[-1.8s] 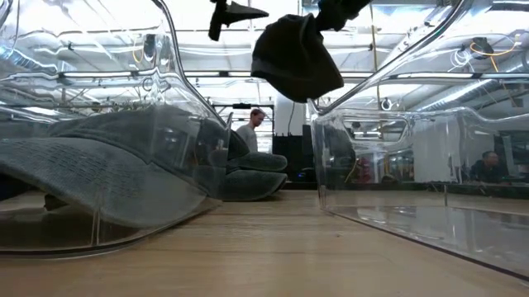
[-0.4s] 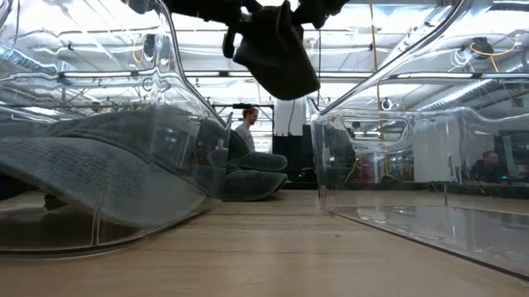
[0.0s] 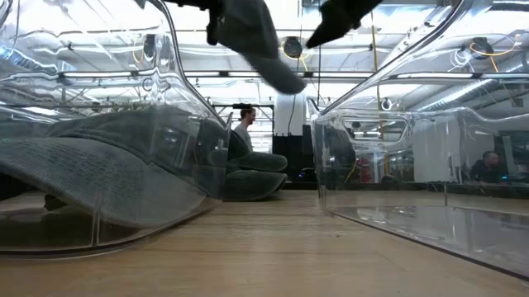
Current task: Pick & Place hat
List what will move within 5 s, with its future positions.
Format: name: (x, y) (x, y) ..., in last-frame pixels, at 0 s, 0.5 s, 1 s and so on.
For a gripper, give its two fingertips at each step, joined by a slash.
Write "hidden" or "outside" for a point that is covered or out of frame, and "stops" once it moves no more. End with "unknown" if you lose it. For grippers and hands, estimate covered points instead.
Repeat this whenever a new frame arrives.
gray baseball cap: (258, 40) (244, 18) (277, 3) hidden hidden hidden hidden hidden hidden hidden hidden
robot's right gripper: (310, 47)/(315, 45) (302, 33)/(303, 52) outside/(296, 30) outside/(290, 4) outside outside outside outside outside outside outside

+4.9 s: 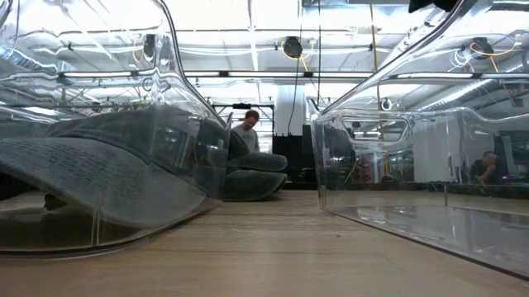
gray baseball cap: hidden hidden (231, 3) (201, 13) (137, 19) (124, 50) (115, 80) (105, 89) (99, 99) (99, 105) (99, 105)
gray baseball cap: (107, 165) (107, 165) (107, 165) (107, 165) (107, 165) (107, 167) (105, 169) (102, 171) (96, 172) stops
clear plastic bin: (103, 136) (103, 136) (103, 136) (103, 136) (103, 136) (103, 137) (102, 139) (98, 140) (93, 140) stops
robot's left gripper: outside outside outside outside outside outside outside outside (50, 77)/(43, 11) (51, 55)/outside (63, 39)/outside
robot's right gripper: outside outside outside/(302, 15) outside/(313, 0) outside outside outside outside outside/(313, 3) outside/(313, 5) outside/(314, 8)

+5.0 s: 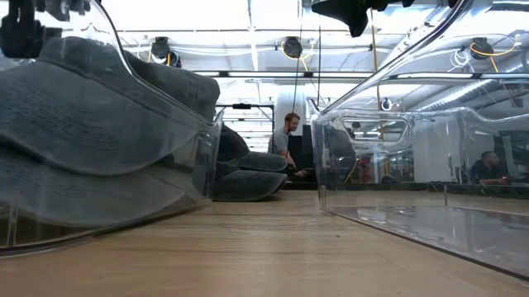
gray baseball cap: (99, 105) (99, 117) (100, 122) (102, 124) stops
black baseball cap: (234, 150) (234, 150) (234, 150) (234, 150) (234, 150) (234, 150) (234, 150) (234, 150) (234, 150) (246, 150) (252, 146)
robot's left gripper: (65, 37)/outside outside (69, 71)/(41, 46) (82, 61)/(78, 55) outside outside (190, 88)/(197, 78) (179, 129)/(198, 115) (181, 146)/(202, 133) (221, 141)/(239, 121) (243, 113)/(255, 89)
robot's right gripper: outside/(314, 8) outside/(314, 10) outside/(314, 10) outside/(315, 13) (318, 2)/(315, 27) (300, 67)/(305, 87) (298, 38)/(299, 58) (298, 29)/(298, 50) (299, 22)/(297, 44) stops

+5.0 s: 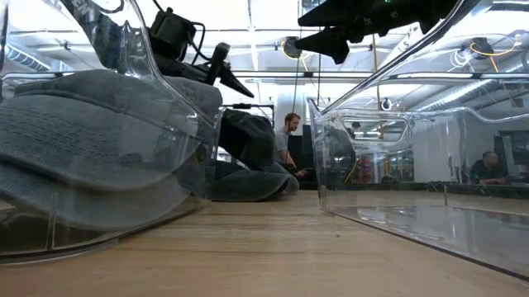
black baseball cap: (252, 146) (256, 141) (243, 101) (217, 38) (258, 8) (250, 11) (241, 13) hidden hidden hidden hidden
robot's left gripper: (243, 113)/(255, 89) (253, 97)/(257, 87) (260, 37)/(260, 37) outside outside outside outside outside outside outside outside
robot's right gripper: (299, 21)/(297, 44) (299, 20)/(296, 42) (298, 24)/(297, 46) (305, 36)/(299, 62) outside/(268, 30) outside outside/(239, 11) outside outside outside outside

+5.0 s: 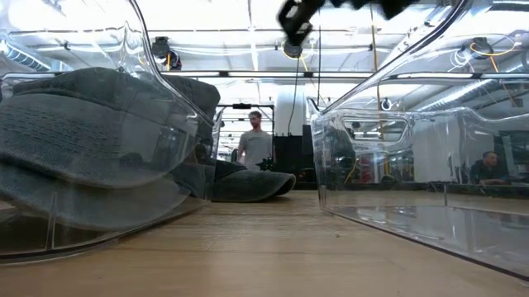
black baseball cap: hidden hidden (422, 52) (427, 81) (449, 123) (443, 119) (438, 116) (438, 116) (437, 116) (437, 115) (441, 113)
robot's left gripper: outside (208, 7)/(211, 4) (205, 15)/(209, 12) (209, 20)/(213, 17) stops
robot's right gripper: outside outside outside outside outside outside outside outside outside outside outside/(416, 30)

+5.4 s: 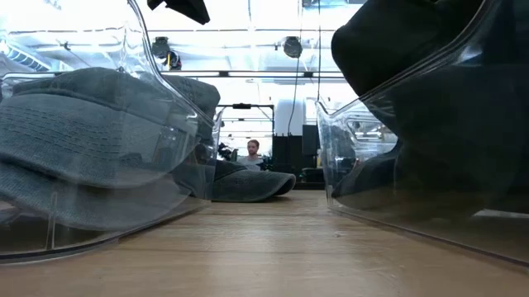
gray baseball cap: (101, 125) (92, 125) (87, 125) stops
black baseball cap: (445, 111) hidden hidden (388, 103) (404, 144) (409, 153) (409, 153) (407, 153) (403, 153) (401, 149) (398, 99)
gray baseball cap: (98, 174) (87, 178) (81, 180) stops
clear plastic bin: (93, 140) (86, 140) (81, 140) stops
clear plastic bin: (442, 146) (344, 163) (285, 173) (288, 172) (284, 172) stops
robot's right gripper: outside/(496, 43) outside outside outside outside outside outside outside outside outside outside

